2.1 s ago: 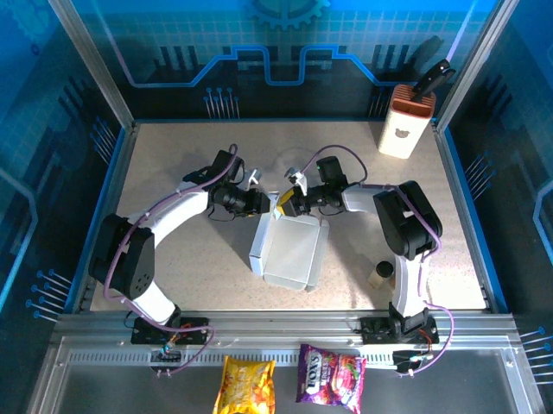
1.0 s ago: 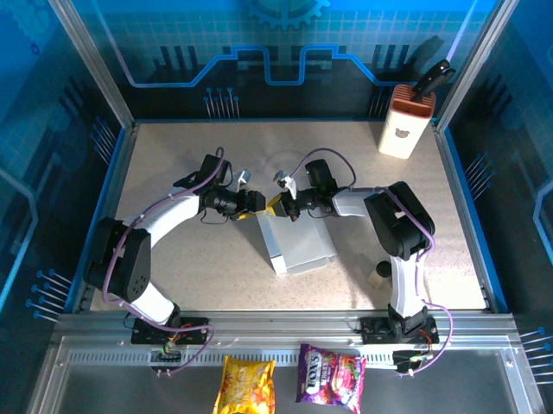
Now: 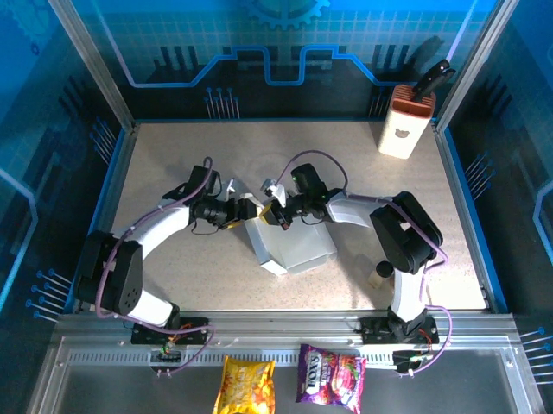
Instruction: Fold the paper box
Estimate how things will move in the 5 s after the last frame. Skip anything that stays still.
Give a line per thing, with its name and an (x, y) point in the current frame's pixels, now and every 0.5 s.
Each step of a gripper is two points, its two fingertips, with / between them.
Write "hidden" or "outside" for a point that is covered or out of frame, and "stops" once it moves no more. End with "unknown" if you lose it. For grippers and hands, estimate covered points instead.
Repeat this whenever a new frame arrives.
white paper box: (287, 235) (282, 236) (283, 235) (280, 234) (273, 234) (272, 234) (276, 234) (289, 232) stops
robot's left gripper: (243, 221)/(257, 215) (238, 226)/(249, 222) (248, 209)/(264, 207) (221, 214)/(243, 211) (218, 233)/(235, 230) (219, 233)/(236, 230) (218, 233)/(237, 229) (224, 213)/(242, 208) (256, 237)/(266, 236) (261, 233)/(266, 233) (268, 226)/(274, 227)
robot's right gripper: (261, 218)/(261, 217) (267, 217)/(268, 216) (274, 203)/(276, 201) (274, 199)/(278, 195) (273, 198)/(280, 193) (294, 208)/(307, 204) (300, 209)/(301, 209) (327, 203)/(327, 203) (329, 211)/(340, 211) (310, 168)/(323, 163) (279, 170)/(288, 163)

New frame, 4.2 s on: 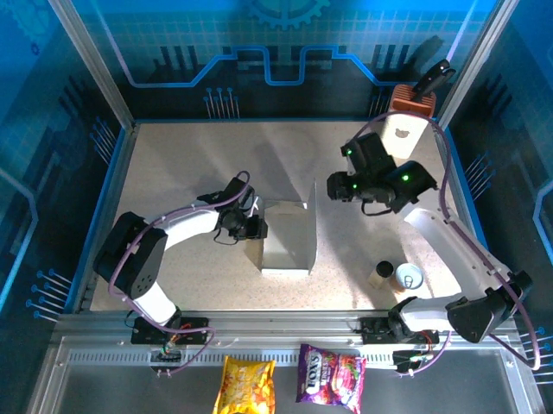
white paper box: (289, 233) (291, 233) (293, 233) (294, 234) (294, 235) (293, 239) (293, 241) (291, 241) (281, 238) (253, 235) (225, 232)
robot's left gripper: (258, 236)/(265, 235) (265, 229)/(268, 229) (265, 227)/(274, 228) (265, 238)/(272, 238) (265, 240)/(270, 240) (266, 241)/(270, 241) (267, 240)/(270, 240) (266, 240)/(271, 240) (256, 221)/(265, 220) (220, 198)/(236, 195) (207, 197)/(226, 193)
robot's right gripper: (332, 188)/(346, 187) (293, 166)/(303, 159) (280, 186)/(290, 178) (281, 201)/(291, 193) (282, 216)/(291, 208) (278, 216)/(286, 208) (283, 212)/(289, 205) (288, 218)/(292, 210) (290, 203)/(290, 202) (270, 192)/(270, 191) (258, 193)/(258, 192)

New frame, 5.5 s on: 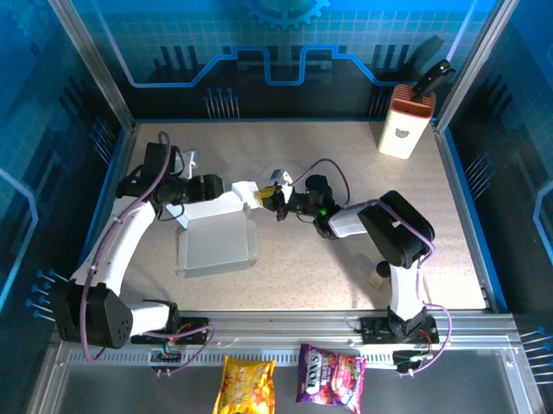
white paper box: (216, 229) (219, 230) (255, 242) (267, 243) (241, 257) (253, 253) (275, 246) (280, 246) (274, 254) stops
robot's left gripper: (199, 192)/(221, 188) (207, 187)/(226, 183) (229, 210)/(238, 206) (241, 210)/(248, 206) (216, 199)/(231, 194) (233, 211)/(241, 207) (241, 216)/(246, 213) (246, 218)/(251, 216) stops
robot's right gripper: (258, 196)/(258, 196) (261, 195)/(261, 194) (265, 197)/(265, 197) (265, 203)/(266, 203) (264, 213)/(264, 212) (262, 207)/(262, 206) (260, 208)/(261, 208) (264, 214)/(264, 214) (267, 223)/(267, 223) (268, 228)/(270, 227) (273, 231)/(279, 224)

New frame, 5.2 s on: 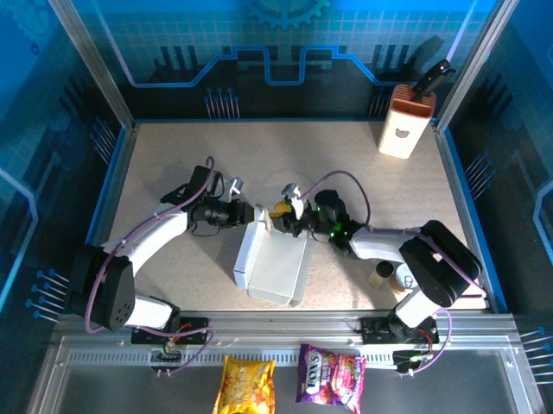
white paper box: (273, 257) (273, 257) (276, 255) (280, 250) (278, 250) (274, 251) (275, 249) (275, 247) (278, 244) (280, 241) (281, 239)
robot's left gripper: (249, 220)/(255, 218) (249, 220)/(255, 218) (250, 219)/(256, 218) (249, 218)/(254, 217) (247, 218)/(250, 216) (242, 218)/(245, 216) (237, 219)/(246, 214) (240, 219)/(245, 215) (243, 217)/(247, 214) (242, 215)/(246, 212) (236, 213)/(242, 209)
robot's right gripper: (270, 216)/(276, 208) (274, 212)/(278, 206) (266, 215)/(268, 210) (263, 215)/(263, 210) (260, 216)/(260, 211) (258, 213)/(258, 212) (259, 215)/(259, 214) (257, 221)/(258, 219) (256, 218)/(259, 211) (252, 214)/(256, 206) (254, 220)/(257, 212)

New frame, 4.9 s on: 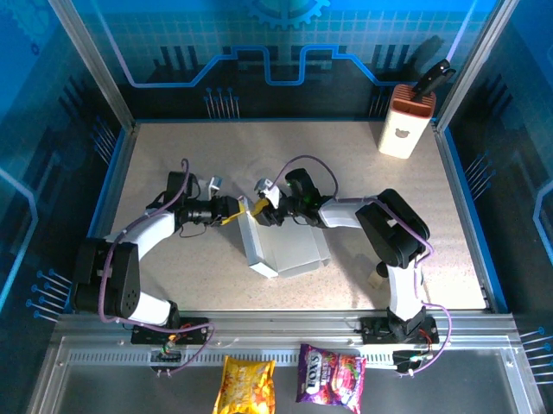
white paper box: (283, 238) (274, 245) (265, 251) (262, 254) (264, 255) (264, 254) (264, 254) (263, 257) (265, 258) (268, 258) (270, 257)
robot's left gripper: (239, 214)/(244, 210) (231, 213)/(237, 209) (238, 213)/(244, 208) (255, 202)/(261, 198) (245, 207)/(254, 204) (240, 225)/(248, 223) stops
robot's right gripper: (252, 216)/(255, 208) (251, 228)/(254, 221) (249, 245)/(252, 239) (245, 243)/(249, 238) (264, 238)/(269, 230) (285, 205)/(289, 192) (284, 209)/(281, 192) (278, 227)/(273, 212) (274, 226)/(273, 215) (269, 219)/(270, 214) (266, 217)/(266, 215)

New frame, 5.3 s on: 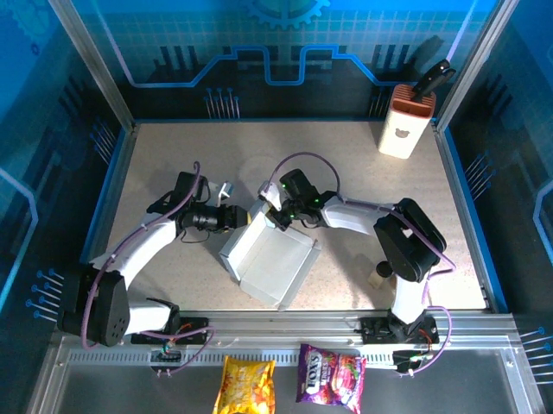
white paper box: (270, 256) (265, 255) (263, 258) (263, 258) (263, 258) (271, 258) (272, 258) (269, 238) (279, 230) (285, 223) (289, 223)
robot's left gripper: (242, 224)/(251, 221) (243, 224)/(251, 221) (240, 212)/(252, 209) (252, 204)/(272, 205) (255, 212)/(272, 215) (258, 213)/(268, 215) (256, 213)/(265, 214) (241, 200)/(249, 198) (245, 196)/(252, 193) (224, 193)/(239, 187) (223, 202)/(237, 197)
robot's right gripper: (268, 214)/(269, 214) (266, 215)/(267, 215) (270, 225)/(281, 216) (290, 216)/(303, 208) (293, 220)/(306, 213) (296, 220)/(309, 213) (307, 222)/(322, 218) (309, 231)/(325, 231) (307, 235)/(311, 234) (311, 217)/(312, 216) (299, 203)/(299, 202)

